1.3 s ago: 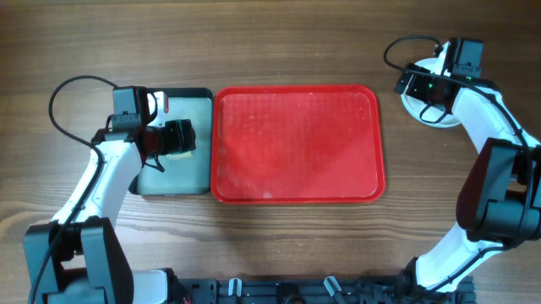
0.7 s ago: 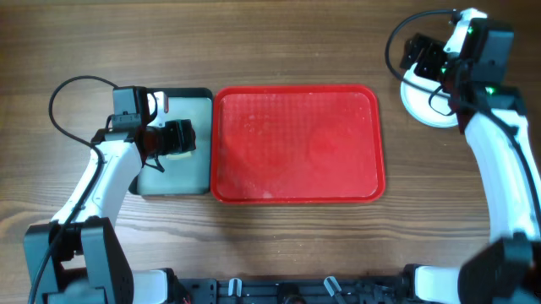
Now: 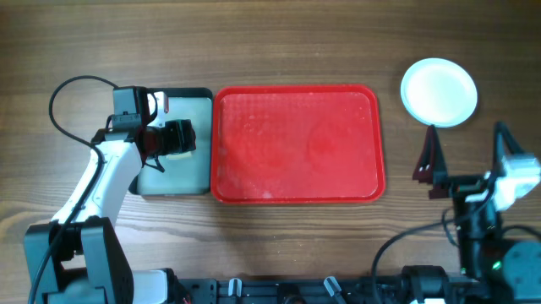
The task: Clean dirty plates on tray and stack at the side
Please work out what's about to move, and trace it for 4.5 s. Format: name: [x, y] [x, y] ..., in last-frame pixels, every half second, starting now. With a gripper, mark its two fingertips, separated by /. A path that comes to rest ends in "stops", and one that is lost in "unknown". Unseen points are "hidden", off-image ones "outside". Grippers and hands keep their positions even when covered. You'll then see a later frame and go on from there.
robot's left gripper: [156, 142]/[194, 136] [156, 142]/[194, 136] [156, 142]/[194, 136] [154, 139]/[192, 134] [85, 158]/[146, 153] [110, 176]/[166, 176] [123, 154]/[167, 150] [131, 157]/[173, 152] [137, 164]/[177, 157] [137, 164]/[177, 158]
robot's right gripper: [431, 129]/[494, 125] [390, 152]/[438, 146] [384, 157]/[430, 152] stops

